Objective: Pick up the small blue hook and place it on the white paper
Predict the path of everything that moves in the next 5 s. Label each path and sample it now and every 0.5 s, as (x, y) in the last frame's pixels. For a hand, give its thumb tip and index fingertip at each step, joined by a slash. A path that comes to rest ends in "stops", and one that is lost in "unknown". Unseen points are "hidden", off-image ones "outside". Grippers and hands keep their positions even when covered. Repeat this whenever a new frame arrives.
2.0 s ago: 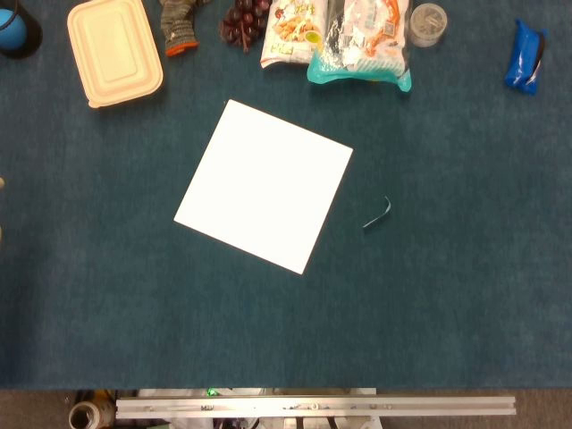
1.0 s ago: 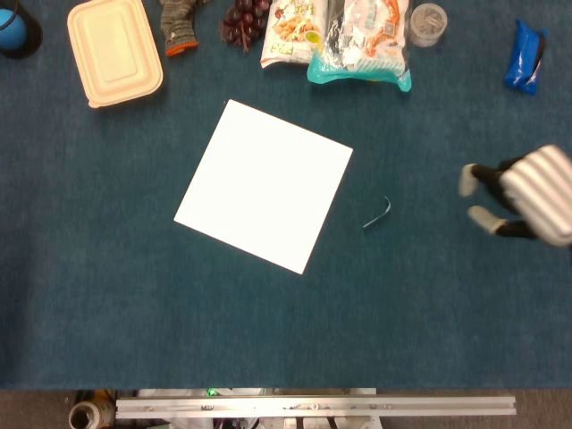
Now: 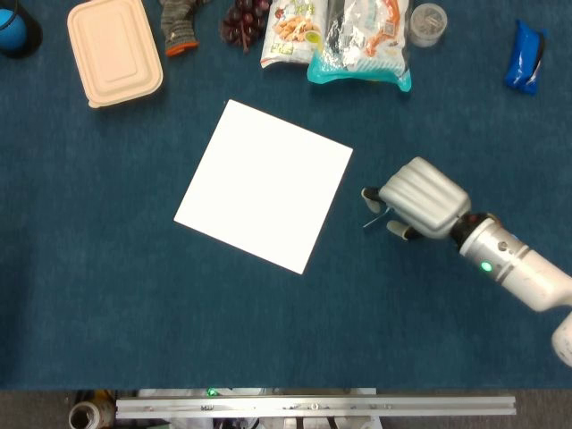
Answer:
small light blue strip (hook): (381, 214) (381, 214) (381, 214) (378, 214) (374, 212) (369, 206) (310, 194) (285, 197) (282, 202) stops
five-fingered robot hand: (389, 224)/(377, 212) (384, 229)/(373, 216) (379, 223)/(370, 214) (375, 222)/(370, 215) (371, 217)/(369, 214) (367, 211)/(366, 207) (309, 199)/(307, 196) (281, 201)/(280, 198) (279, 207)/(278, 202) (280, 216)/(276, 205) (290, 222)/(283, 200)

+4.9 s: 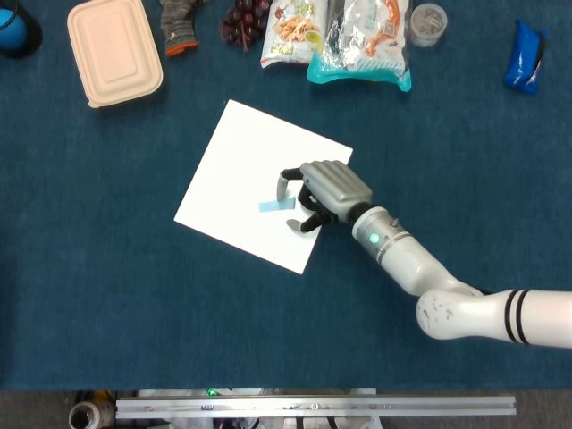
small light blue strip (hook): (278, 205) (280, 204) (283, 203) (285, 203) (294, 202) (298, 203) (299, 203) (297, 203) (294, 202) stops
five-fingered robot hand: (288, 222)/(281, 199) (300, 221)/(293, 201) (308, 192)/(297, 198) (313, 189)/(303, 202) (316, 193)/(307, 206) (316, 196)/(308, 207) (312, 192)/(304, 204) (311, 190)/(303, 201) (310, 190)/(301, 201) (307, 195)/(299, 206) (308, 198)/(300, 210)

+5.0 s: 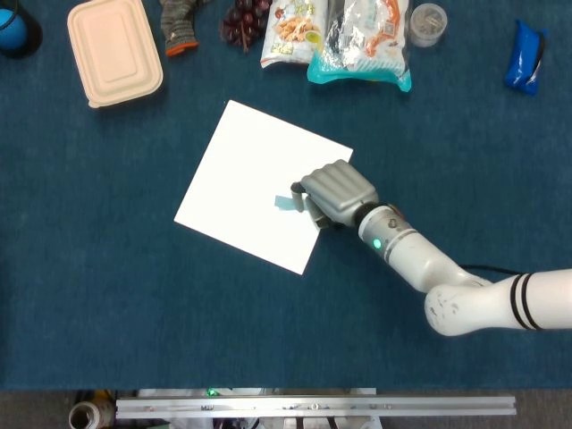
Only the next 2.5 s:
five-fingered robot hand: (308, 198)/(300, 210) (314, 196)/(306, 209) (319, 192)/(311, 206) (322, 185)/(314, 198) (368, 147)/(357, 152) (541, 158)/(538, 129)

